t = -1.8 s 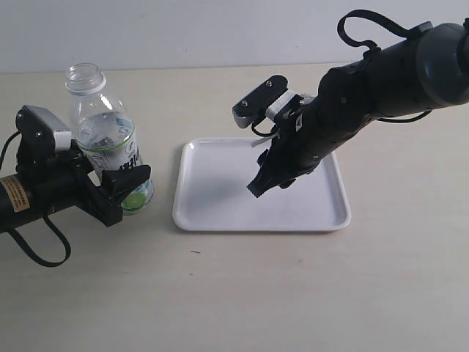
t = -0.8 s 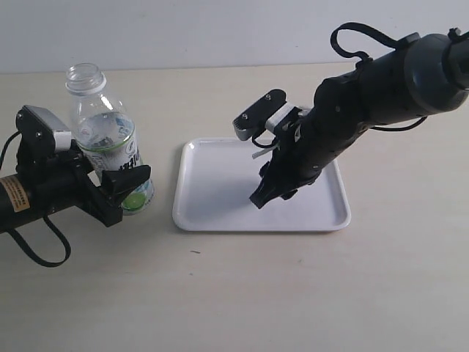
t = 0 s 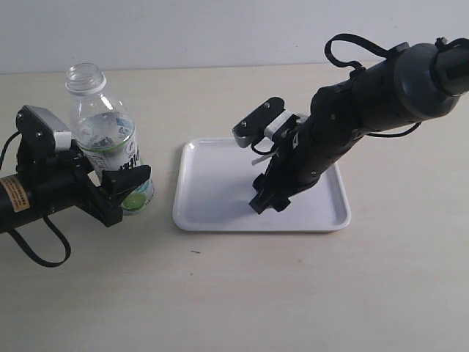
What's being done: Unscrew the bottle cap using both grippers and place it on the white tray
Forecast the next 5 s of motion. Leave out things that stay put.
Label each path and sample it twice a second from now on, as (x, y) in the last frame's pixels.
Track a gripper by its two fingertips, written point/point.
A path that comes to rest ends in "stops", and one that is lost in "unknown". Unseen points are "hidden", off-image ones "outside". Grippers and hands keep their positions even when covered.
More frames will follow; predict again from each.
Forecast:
clear plastic bottle with lime label: (112, 142) (114, 147) (115, 152) stops
robot's left gripper: (127, 147)/(152, 169) (131, 152)/(155, 174) (130, 160)/(154, 182) (130, 161)/(154, 183) (130, 161)/(154, 183) (129, 159)/(156, 185) (122, 151)/(162, 189) (122, 150)/(161, 189) (120, 148)/(159, 187) (118, 150)/(158, 190) (108, 148)/(149, 191)
robot's right gripper: (260, 206)/(287, 178) (257, 207)/(288, 175) (255, 186)/(288, 154) (238, 140)/(269, 104) (237, 137)/(268, 102) (237, 138)/(268, 102) (237, 138)/(268, 102) (238, 139)/(269, 103) (238, 140)/(269, 105) stops

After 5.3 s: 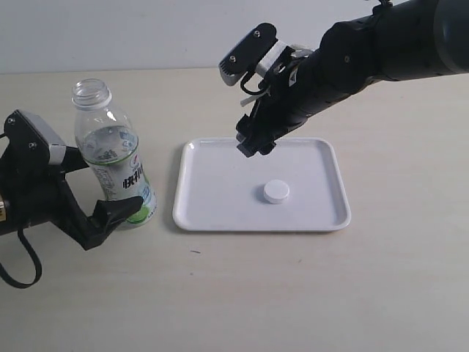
robot's left gripper: (102, 156)/(144, 201) (87, 169)/(132, 214) (75, 189)/(121, 233) (84, 209)/(85, 209) (76, 209)/(76, 209) (72, 208)/(72, 208) (70, 208)/(71, 208) (70, 208)/(71, 208) (69, 207)/(70, 207) (41, 191)/(42, 191) (13, 178)/(14, 178)

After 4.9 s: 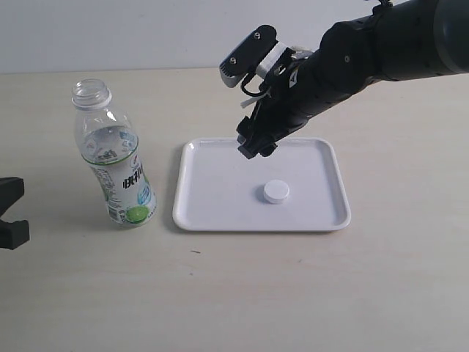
robot's left gripper: (21, 181)/(21, 182) outside outside outside outside outside outside outside outside outside outside
robot's right gripper: (241, 146)/(271, 110) (241, 146)/(271, 110) (241, 146)/(271, 110) (241, 146)/(271, 110) (241, 146)/(271, 110) (241, 146)/(271, 110) (241, 146)/(271, 110) (241, 146)/(271, 110) (241, 146)/(271, 110) (241, 146)/(271, 110) (253, 116)/(264, 105)

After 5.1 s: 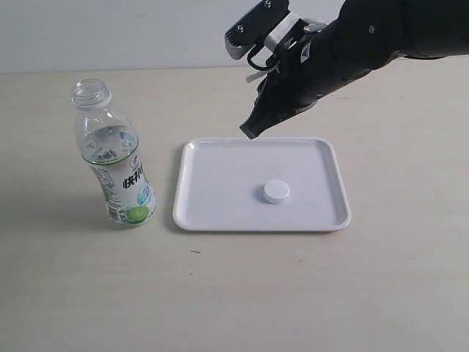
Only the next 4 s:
robot's right gripper: (258, 110)/(262, 106) (262, 102)/(263, 102) (301, 107)/(301, 106) (321, 104)/(321, 104) (432, 35)/(432, 35) outside outside outside outside

